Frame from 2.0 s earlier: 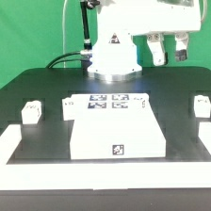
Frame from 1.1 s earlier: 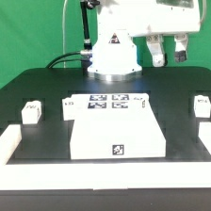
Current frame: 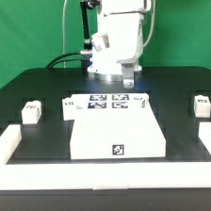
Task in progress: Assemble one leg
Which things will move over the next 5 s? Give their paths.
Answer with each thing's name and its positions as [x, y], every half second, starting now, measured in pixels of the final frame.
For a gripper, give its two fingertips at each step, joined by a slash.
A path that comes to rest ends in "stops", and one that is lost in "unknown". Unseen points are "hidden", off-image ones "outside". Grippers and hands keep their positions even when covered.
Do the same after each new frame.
white square tabletop: [116, 133] [116, 133] [116, 133] [116, 133] [116, 133] [114, 132] [114, 132] [142, 139] [156, 142] [163, 144] [164, 144]
gripper: [129, 86]/[133, 81] [129, 88]/[132, 82] [116, 105]/[113, 97] [109, 122]/[108, 110] [111, 117]/[111, 112] [111, 115]/[111, 114] [111, 115]/[111, 114] [132, 121]/[132, 120] [150, 124]/[150, 123] [154, 125]/[153, 124] [154, 129]/[152, 121]

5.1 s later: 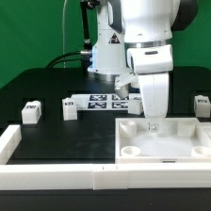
gripper: [154, 130]/[151, 120] [154, 131]/[151, 119] [149, 114]/[149, 105] [149, 96]/[153, 89] [148, 96]/[153, 89] [144, 95]/[167, 90] [162, 92]/[192, 89] [175, 91]/[205, 89] [175, 92]/[204, 92] [183, 92]/outside [184, 94]/outside

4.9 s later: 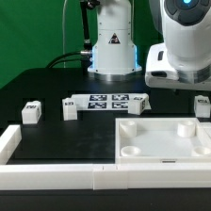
white table leg with tags: [202, 106] [200, 106] [199, 106] [197, 103] [196, 95] [194, 88] [197, 86] [193, 91] [205, 82] [203, 85] [193, 94]
gripper: [181, 94]/[209, 95] [188, 99]/outside [187, 102]/outside [193, 102]/[205, 102] [193, 102]/[205, 102] [189, 84]/[203, 85] [192, 83]/[206, 83] [186, 90]/[201, 89] [198, 83]/outside [194, 87]/[209, 85] [181, 96]/[198, 94]

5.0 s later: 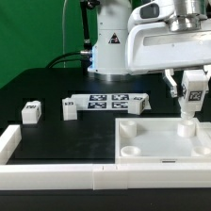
white square tabletop: [164, 144] [164, 144] [164, 144] [164, 144] [164, 144] [160, 144] [155, 144] stops
white table leg with tags: [193, 94] [208, 101] hidden [207, 117] [209, 120] [205, 126] [200, 126] stops
gripper: [181, 96]/[198, 94] [197, 103]/outside [209, 125]/outside [197, 119]/outside [199, 120]/outside [194, 129]/outside [188, 129]/[206, 127] [178, 132]/outside [177, 129]/outside [183, 115]/outside [173, 125]/outside

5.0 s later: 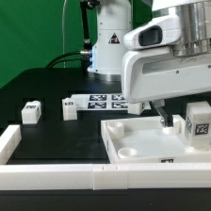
white square tabletop: [155, 144] [155, 144] [155, 144] [158, 143] [164, 141] stops
gripper: [173, 125]/outside [178, 120]/outside [189, 119]/[208, 116] [190, 116]/[209, 116] [196, 115]/outside [192, 113]/outside [179, 119]/outside [178, 124]/outside [189, 122]/[207, 119] [193, 120]/outside [199, 119]/outside

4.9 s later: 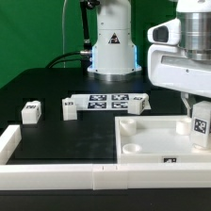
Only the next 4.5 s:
white table leg with tags: [203, 126] [203, 127] [202, 127] [202, 127] [201, 128] [201, 128] [200, 129] [201, 130] [203, 130] [204, 130]
gripper: [198, 119]/outside [199, 119]/outside [186, 121]/outside [182, 125]/outside [187, 127]/[209, 121] [189, 125]/[208, 124] [192, 125]/[209, 127] [195, 124]/outside [188, 125]/outside [190, 130]/outside

